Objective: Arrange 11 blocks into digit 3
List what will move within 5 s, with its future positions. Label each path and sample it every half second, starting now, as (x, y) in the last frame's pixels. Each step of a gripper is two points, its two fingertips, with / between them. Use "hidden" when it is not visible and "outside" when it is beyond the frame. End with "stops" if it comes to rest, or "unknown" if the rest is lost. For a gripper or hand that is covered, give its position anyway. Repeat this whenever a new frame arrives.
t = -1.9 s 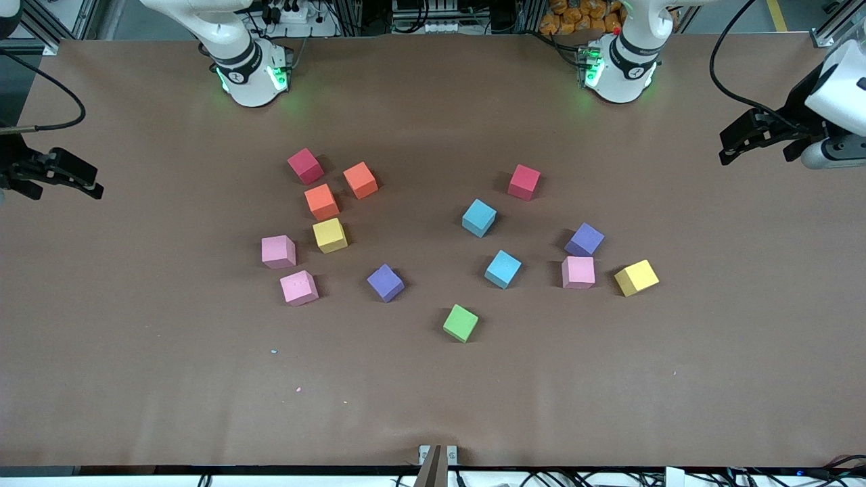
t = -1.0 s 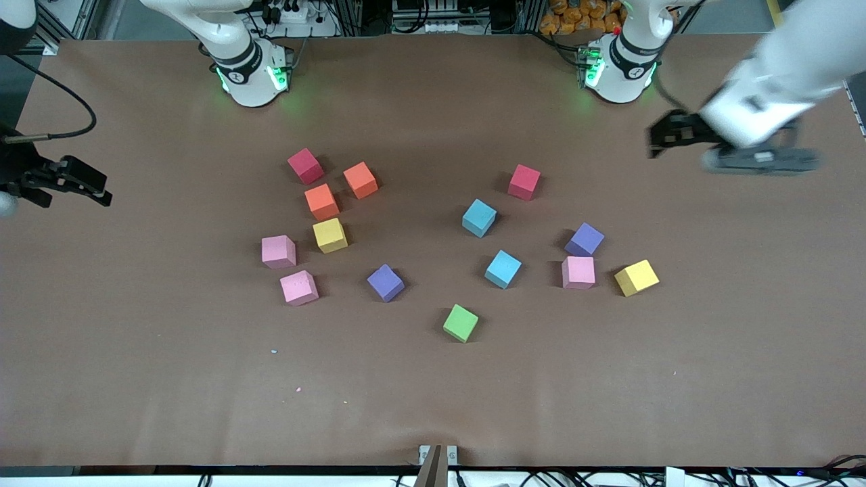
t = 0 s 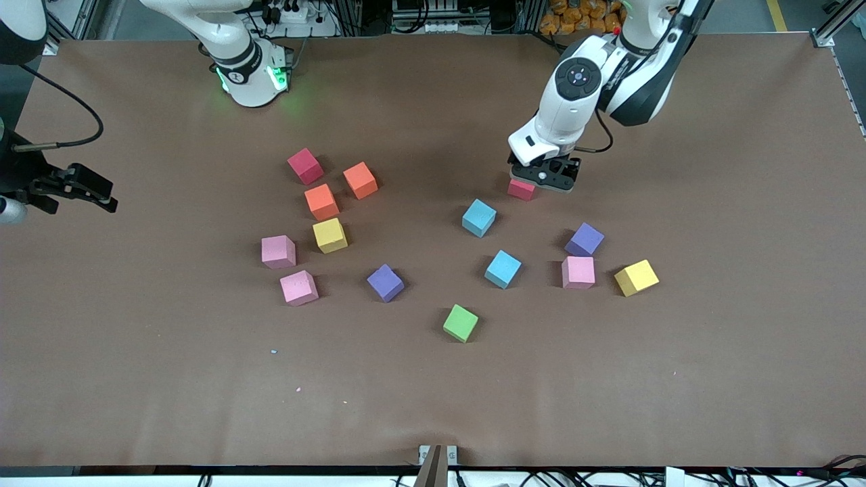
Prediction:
crimson block: (524, 181) (524, 181) (523, 182) (522, 182) (504, 177) (487, 171) (464, 163) (438, 155) (436, 158) (436, 158) hidden
robot's left gripper: (520, 173)/(556, 183) (510, 172)/(543, 183) (507, 172)/(539, 184) (509, 173)/(540, 186) (509, 174)/(538, 184) (498, 173)/(519, 176) (448, 154)/(469, 154) (425, 148)/(446, 149) (427, 150)/(448, 152) (423, 150)/(452, 151) (429, 162)/(463, 159)
robot's right gripper: (58, 209)/(113, 207) (60, 209)/(115, 207) (62, 205)/(116, 204) (76, 198)/(129, 195) (151, 202)/(201, 192) (205, 193)/(253, 177) (261, 195)/(303, 176) (283, 186)/(320, 166) (304, 178)/(337, 157) (329, 169)/(358, 145) (336, 172)/(362, 149)

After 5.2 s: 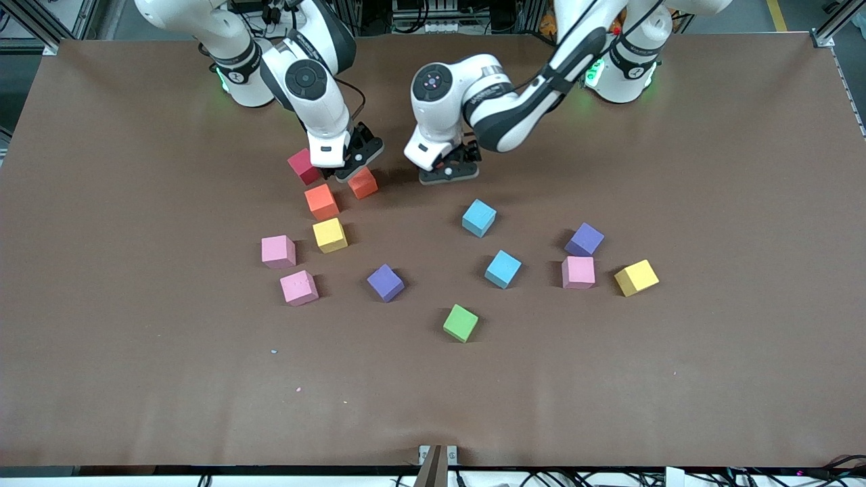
orange block: (360, 180) (360, 180) (360, 180) (361, 180) (362, 181) (363, 181) (366, 182) (378, 181) (389, 174) (401, 166) (408, 162)
light blue block: (479, 218) (479, 218) (479, 218) (479, 218) (479, 218) (479, 218) hidden (476, 211) (476, 198) (475, 185) (474, 175)
robot's left gripper: (433, 172)/(467, 167) (460, 202)/(494, 191) (477, 233)/(506, 212) (471, 239)/(494, 215) (471, 240)/(493, 214) (474, 237)/(496, 211) (473, 230)/(492, 206) (476, 223)/(483, 203) (476, 203)/(477, 183) (478, 192)/(477, 172) (477, 189)/(476, 169)
robot's right gripper: (337, 175)/(364, 153) (350, 178)/(377, 158) (350, 181)/(377, 161) (349, 180)/(377, 160) (347, 180)/(374, 161) (344, 182)/(371, 164) (351, 182)/(367, 170) (365, 184)/(374, 169) (383, 174)/(384, 157) (400, 168)/(399, 151) (402, 171)/(401, 154)

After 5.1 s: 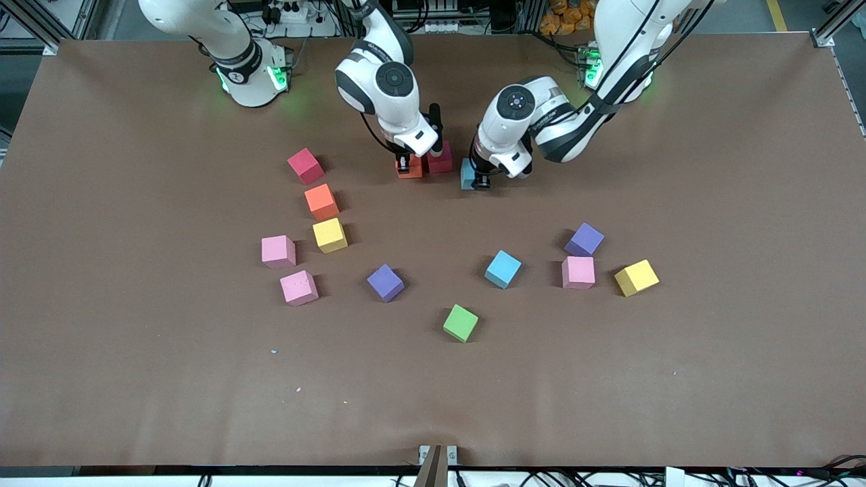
light blue block: (474, 173) (468, 166) (463, 162) stops
robot's left gripper: (476, 186)/(475, 167) (470, 178)/(470, 158) (465, 174)/(466, 155) stops
robot's right gripper: (403, 170)/(402, 153) (409, 167)/(409, 150) (408, 168)/(408, 146) (403, 167)/(404, 135) (357, 192)/(371, 160) (320, 203)/(348, 181) (320, 202)/(348, 182) (313, 203)/(342, 184) (294, 212)/(325, 196) (303, 207)/(334, 193) (305, 208)/(333, 195)

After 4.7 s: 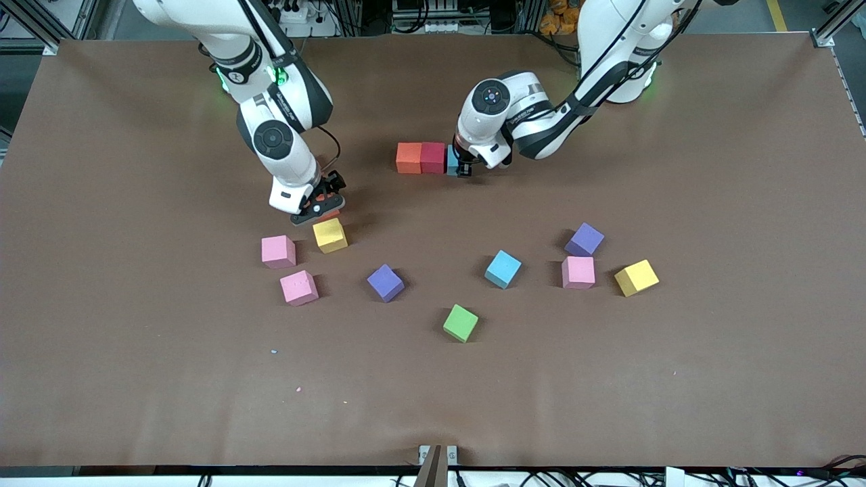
orange block: (323, 203) (331, 203) (348, 200) (382, 190) (396, 187) (405, 182) stops
robot's left gripper: (460, 172)/(461, 153) (460, 173)/(460, 153) (458, 173)/(459, 153) (457, 173)/(458, 153) (457, 177)/(458, 146) (453, 175)/(455, 144) (470, 198)/(475, 166) (509, 245)/(516, 208) (572, 279)/(589, 242) (595, 288)/(625, 259) (606, 287)/(643, 262)
robot's right gripper: (303, 208)/(334, 194) (310, 207)/(330, 199) (337, 198)/(358, 193) (372, 185)/(393, 183) (387, 188)/(408, 187) (394, 184)/(415, 183) stops

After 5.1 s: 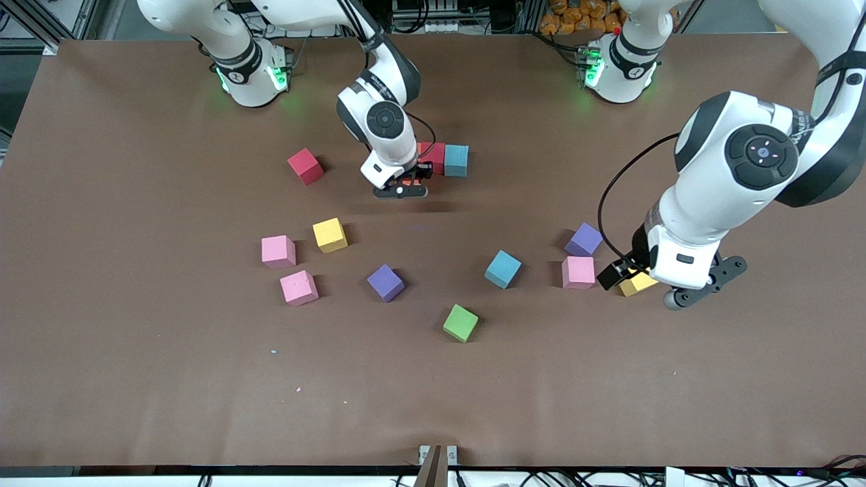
yellow block: (330, 235) (330, 235) (330, 235) (330, 235) (330, 235) (330, 235) (330, 235) (330, 235) (330, 235) (333, 234) (362, 224)
robot's left gripper: (607, 286)/(646, 263) (616, 288)/(657, 270) (578, 294)/(616, 275) (547, 289)/(575, 259) (518, 283)/(544, 254) (512, 281)/(534, 250) (505, 279)/(524, 248) (503, 283)/(522, 254) (499, 284)/(517, 255) (501, 282)/(514, 260) (501, 290)/(510, 270)
robot's right gripper: (398, 181)/(417, 180) (398, 181)/(417, 180) (398, 179)/(417, 179) (392, 178)/(422, 177) (386, 178)/(421, 179) (327, 215)/(365, 214) (289, 243)/(326, 234) (313, 235)/(347, 224) (314, 243)/(347, 232) (326, 245)/(348, 240) (351, 232)/(374, 231)

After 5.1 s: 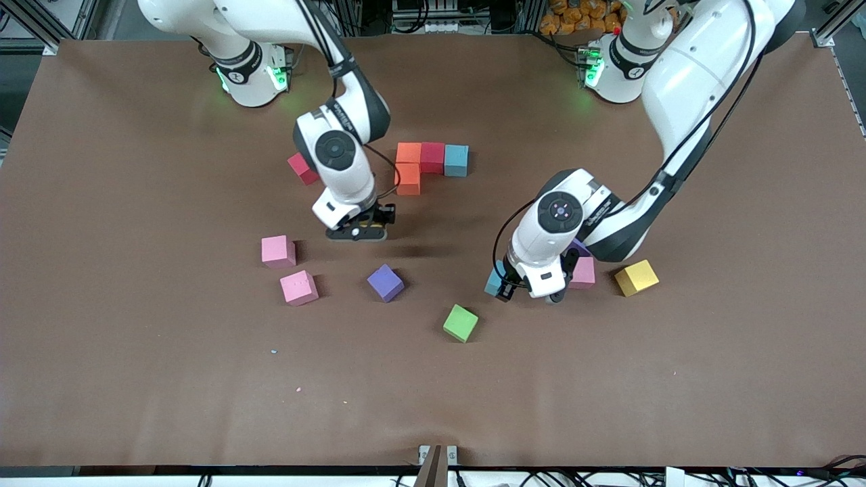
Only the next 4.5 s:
yellow block: (368, 222) (397, 204) (407, 200) stops
light blue block: (503, 280) (508, 298) (502, 291) (505, 286) (512, 288) (512, 286) (510, 282) (507, 279) stops
robot's left gripper: (502, 294)/(511, 273) (510, 312)/(519, 290) (504, 305)/(514, 283) (505, 299)/(515, 277) (516, 304)/(525, 281) (515, 300)/(524, 277) (517, 299)/(526, 276) (511, 293)/(520, 269) stops
robot's right gripper: (357, 227)/(381, 227) (386, 207)/(408, 207) (395, 206)/(416, 206) (397, 204)/(418, 205) (398, 204)/(418, 204) (393, 203)/(427, 203) (369, 214)/(405, 215) (262, 243)/(301, 242) (238, 252)/(275, 246) (258, 253)/(293, 246)

